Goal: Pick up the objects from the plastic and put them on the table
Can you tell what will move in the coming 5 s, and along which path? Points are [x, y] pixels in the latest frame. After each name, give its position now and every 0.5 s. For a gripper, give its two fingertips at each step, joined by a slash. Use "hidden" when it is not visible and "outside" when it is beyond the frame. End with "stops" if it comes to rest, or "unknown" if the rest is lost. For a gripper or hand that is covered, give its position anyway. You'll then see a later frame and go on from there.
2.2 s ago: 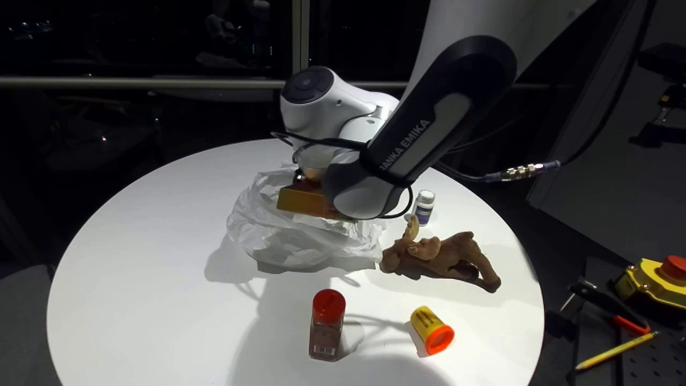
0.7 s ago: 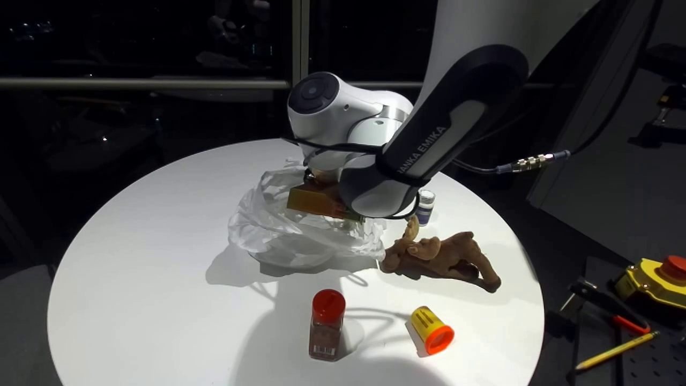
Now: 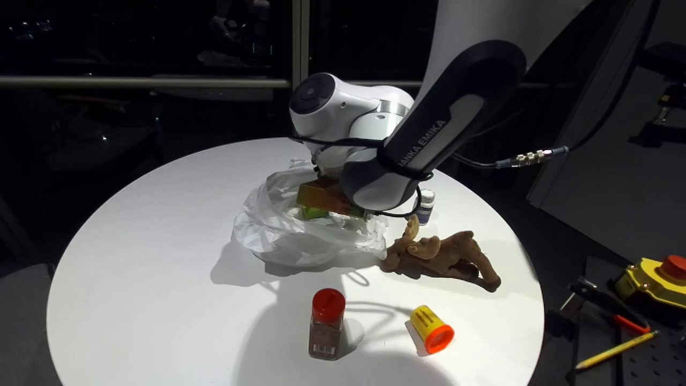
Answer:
gripper: [374, 200]/[341, 193] [370, 200]/[337, 192] [363, 199]/[337, 192] [354, 195]/[346, 192] [352, 190]/[350, 189] [365, 198]/[345, 194] [368, 191]/[337, 186] [364, 186]/[339, 182] [362, 187]/[346, 184] [354, 176]/[336, 175] [351, 184]/[331, 187]

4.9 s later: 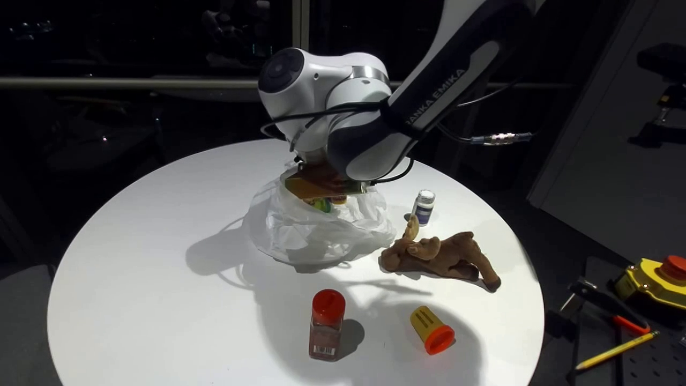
yellow Play-Doh tub: [337, 194] [351, 174] [367, 170] [381, 217] [381, 263] [381, 293] [368, 287] stops
gripper: [349, 183]/[329, 185] [363, 166]/[342, 170] [379, 150]/[354, 156] [393, 201]/[368, 213] [391, 250]/[368, 263] [389, 273]/[366, 288] [390, 248]/[350, 269] [390, 194]/[348, 209] [399, 145]/[357, 161] [399, 150]/[358, 167] [394, 160]/[356, 179]

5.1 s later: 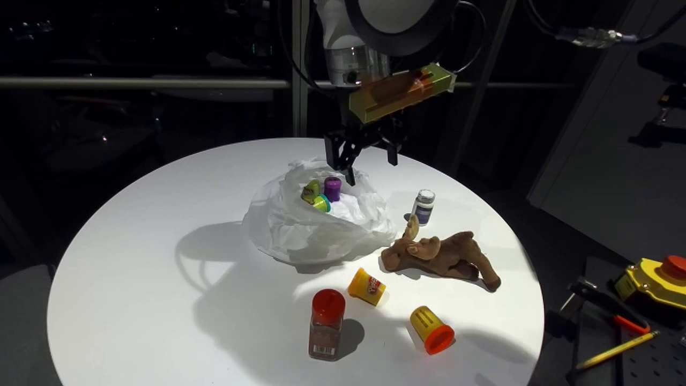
gripper: [392, 163]/[353, 182] [377, 184]/[341, 202] [366, 186]/[331, 204] [362, 191]/[326, 206] [358, 199]/[319, 202] [340, 229]/[300, 222] [330, 233]/[294, 219] [342, 219]/[306, 209] [344, 214]/[307, 205] [345, 215]/[309, 206] [345, 207]/[312, 196]

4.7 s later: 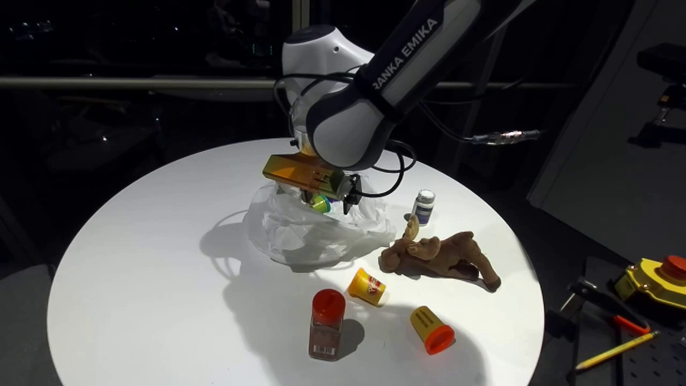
green Play-Doh tub: [318, 203] [318, 203] [318, 203] [320, 201] [323, 199] [323, 201] [322, 201] [317, 196] [339, 193] [362, 238] [381, 299]
gripper: [346, 211]/[311, 200] [342, 208]/[310, 196] [329, 213]/[301, 199] [325, 203]/[314, 196] [328, 199]/[319, 194] [340, 208]/[316, 195] [338, 211]/[315, 199] [329, 195]/[316, 187] [350, 187]/[336, 180] [376, 216]/[354, 211] [393, 287]/[366, 286]

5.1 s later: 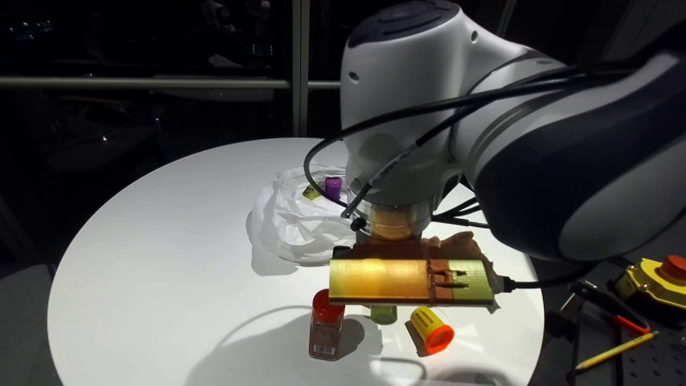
green Play-Doh tub: [384, 307] [398, 310] stops
gripper: [396, 294]/[369, 293] [415, 295]/[366, 296] [401, 220]/[355, 209] [389, 193]/[352, 182] [372, 189]/[339, 181] [357, 183]/[326, 174] [353, 188]/[322, 180] [346, 189]/[314, 182] [333, 197]/[299, 192] [348, 195]/[314, 192] [357, 195]/[324, 193]

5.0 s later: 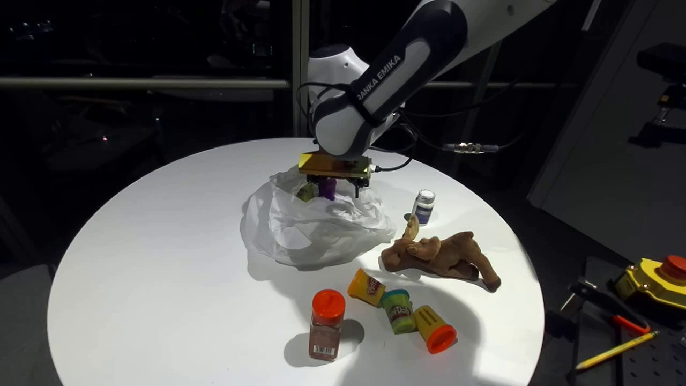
white plastic bag: [316, 218] [332, 212] [332, 211] [331, 210] [331, 211] [329, 212] [319, 216] [308, 220] stops
small purple container: [327, 189] [325, 179] [325, 176] [325, 175] [326, 176] [327, 177] [334, 185] [340, 194] [338, 194] [338, 220] hidden
small yellow-green item: [308, 192] [312, 177] hidden hidden hidden hidden hidden [316, 196] [316, 196] hidden hidden
gripper: [357, 195]/[324, 193] [355, 189]/[324, 185] [345, 185]/[314, 179] [339, 183]/[314, 178] [333, 181]/[317, 178] [335, 182]/[319, 180] [344, 191]/[328, 188] [353, 201]/[335, 198] [347, 182]/[329, 176] [348, 205]/[325, 201] [362, 253]/[334, 252]

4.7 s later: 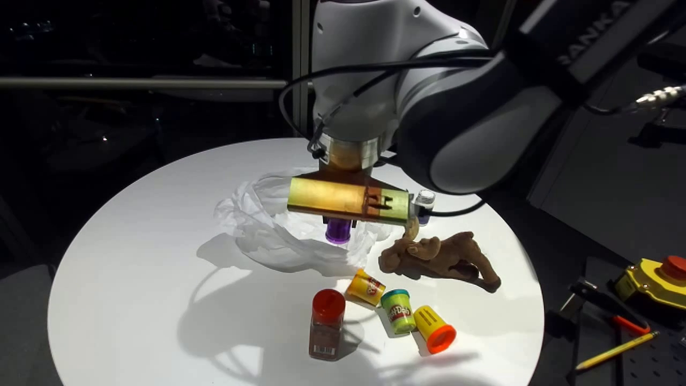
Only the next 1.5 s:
gripper: [352, 222]/[326, 219] [368, 267]/[338, 267] [387, 304]/[356, 306] [393, 303]/[353, 304]

